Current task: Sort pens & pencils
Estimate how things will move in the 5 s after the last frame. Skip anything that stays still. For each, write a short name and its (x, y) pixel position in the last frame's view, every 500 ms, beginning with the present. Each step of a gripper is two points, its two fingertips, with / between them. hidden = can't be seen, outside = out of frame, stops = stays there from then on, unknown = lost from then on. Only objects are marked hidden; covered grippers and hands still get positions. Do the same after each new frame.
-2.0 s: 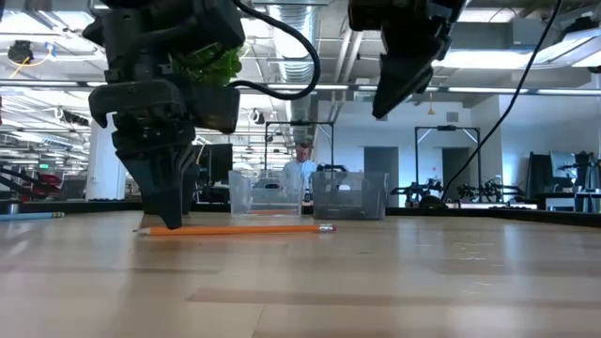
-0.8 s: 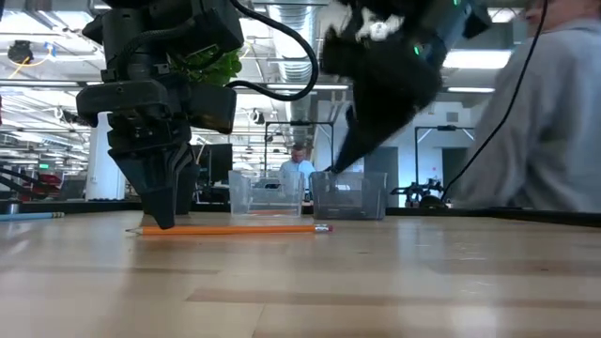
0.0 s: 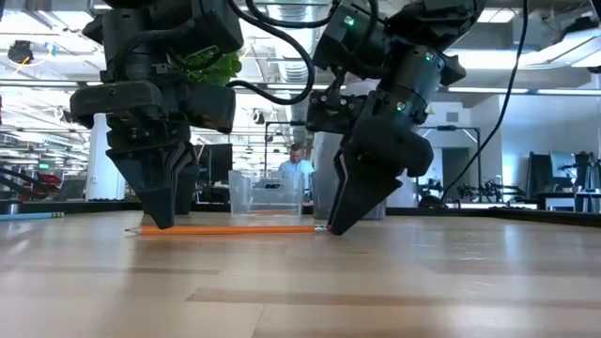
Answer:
orange pencil: (230, 229) (239, 229) (244, 228) (249, 225) stops
robot's left gripper: (166, 229)/(166, 229) (182, 226)/(182, 226) (184, 224)/(184, 224) (198, 214)/(198, 214) (171, 220)/(171, 220) (171, 220)/(168, 220) (174, 231)/(167, 233) (184, 216)/(178, 216) (195, 211)/(190, 212) (171, 228)/(166, 229) (173, 240)/(170, 242)
robot's right gripper: (333, 233)/(330, 229) (331, 232)/(329, 230) (338, 234)/(338, 234) (344, 238)/(344, 238) stops

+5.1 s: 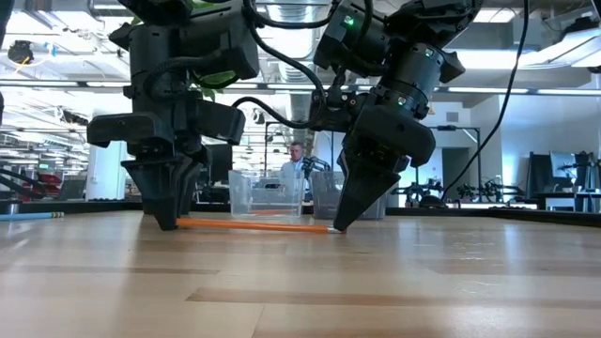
orange pencil: (252, 225) (254, 219) (274, 184) (278, 142) (278, 147) (272, 178) (260, 199) (259, 201) stops
robot's left gripper: (173, 241)/(172, 242) (174, 240)/(174, 240) (211, 198)/(211, 198) (234, 156)/(234, 156) (253, 160)/(253, 160) (243, 184)/(243, 184) (241, 173)/(244, 172) (232, 172)/(235, 172) (232, 135)/(234, 134) (162, 73)/(164, 72) (86, 107)/(88, 108)
robot's right gripper: (346, 240)/(346, 240) (347, 212)/(346, 213) (420, 142)/(419, 143) (472, 144)/(472, 143) (483, 175)/(482, 173) (493, 185)/(492, 182) (493, 184)/(492, 182) (493, 184)/(492, 182) (492, 184)/(491, 182) (462, 178)/(461, 177) (447, 176)/(446, 174)

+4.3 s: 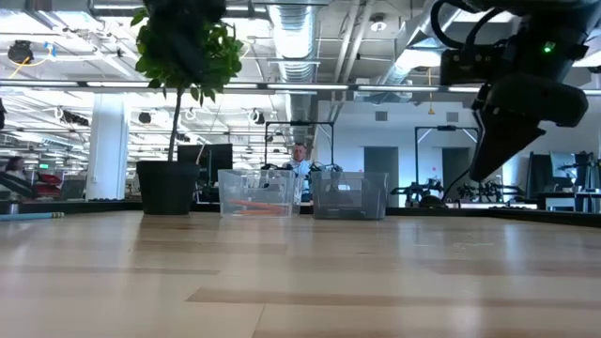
black pen: hidden hidden hidden hidden hidden hidden hidden hidden hidden (45, 232) (202, 210)
robot's left gripper: (200, 82)/(202, 80) (101, 95)/(103, 95) (76, 114)/(78, 115) (69, 115)/(74, 118) (27, 89)/(4, 67) outside outside outside outside outside (167, 224)/(166, 224)
robot's right gripper: (474, 180)/(473, 178) (454, 177)/(454, 176) (446, 175)/(446, 174) (446, 175)/(446, 174) (446, 175)/(446, 174) (430, 168)/(430, 168) (411, 156)/(412, 157) (411, 156)/(412, 157) (412, 157)/(412, 157) (412, 156)/(413, 157) (404, 149)/(405, 150)

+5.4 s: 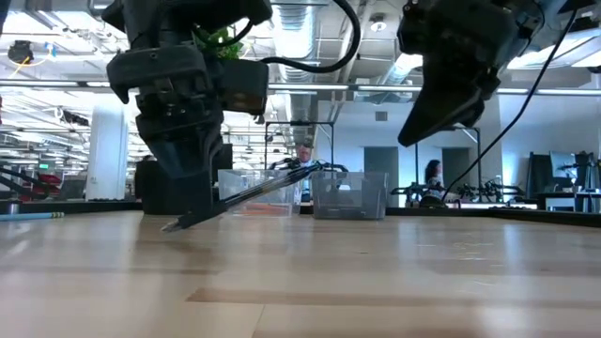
black pen: (240, 197) (296, 172) (321, 123) (346, 64) (347, 64) (350, 52) (354, 39) (354, 35) (355, 30) (356, 37) (355, 74)
robot's left gripper: (210, 214)/(210, 214) (269, 191)/(269, 191) (303, 145)/(303, 144) (333, 87)/(333, 87) (338, 84)/(338, 84) (340, 77)/(340, 76) (349, 56)/(348, 56) (351, 44)/(351, 43) (351, 45)/(351, 44) (353, 44)/(351, 40) (317, 107)/(308, 100)
robot's right gripper: (400, 141)/(401, 144) (396, 134)/(397, 137) (414, 97)/(416, 99) (409, 68)/(421, 76) (391, 79)/(405, 81) (368, 35)/(378, 46) (353, 10)/(361, 28) (348, 8)/(356, 24) (349, 9)/(351, 14) (350, 11)/(351, 14) (351, 68)/(353, 70)

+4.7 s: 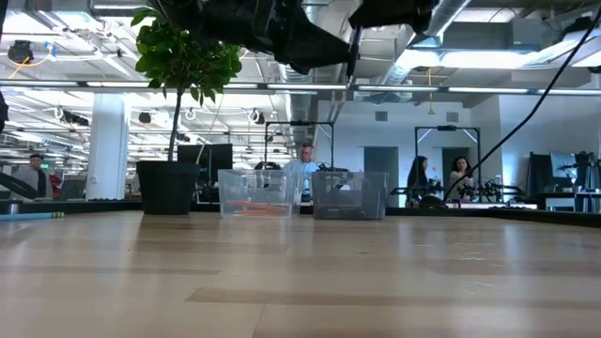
black pen: (356, 42) (355, 95) (354, 148) (352, 179) (350, 196) (347, 212) stops
robot's left gripper: (352, 51)/(348, 44) (276, 146)/(264, 142) (242, 164)/(230, 161) (231, 167)/(220, 165) (220, 171)/(207, 168) (144, 146)/(131, 144) (55, 160)/(59, 152) (50, 167)/(55, 166) (41, 181)/(49, 186) (43, 193)/(52, 202) (48, 200)/(63, 208)
robot's right gripper: (350, 24)/(351, 27) (352, 82)/(354, 84) (348, 130)/(350, 132) (340, 164)/(342, 165) (337, 163)/(342, 165) (354, 90)/(357, 96) (381, 69)/(383, 76) (378, 77)/(380, 83) (376, 72)/(378, 79) (377, 65)/(379, 72) (381, 56)/(381, 64)

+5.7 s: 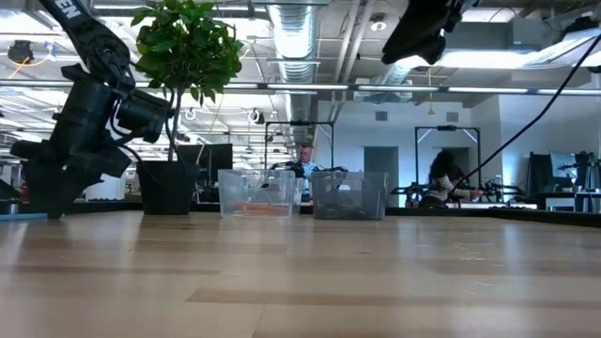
light blue pencil: (21, 216) (21, 216) (22, 217) (23, 217) (24, 218) (26, 218) (55, 216) (106, 218) (140, 212) (191, 175) (242, 137)
robot's left gripper: (34, 218)/(50, 224) (41, 222)/(59, 224) (43, 224)/(61, 225) (44, 223)/(61, 226) (51, 224)/(59, 226) (52, 228)/(53, 228) (84, 222)/(84, 223) (186, 235)/(186, 235) (239, 213)/(239, 213) (268, 187)/(268, 187) (300, 129)/(300, 129)
robot's right gripper: (384, 51)/(383, 61) (394, 37)/(391, 48) (393, 37)/(391, 48) (393, 37)/(391, 49) (393, 37)/(391, 48) (393, 37)/(390, 48) (392, 36)/(390, 47) (392, 37)/(390, 48) (393, 37)/(391, 48) (393, 38)/(391, 49) (412, 56)/(410, 67)

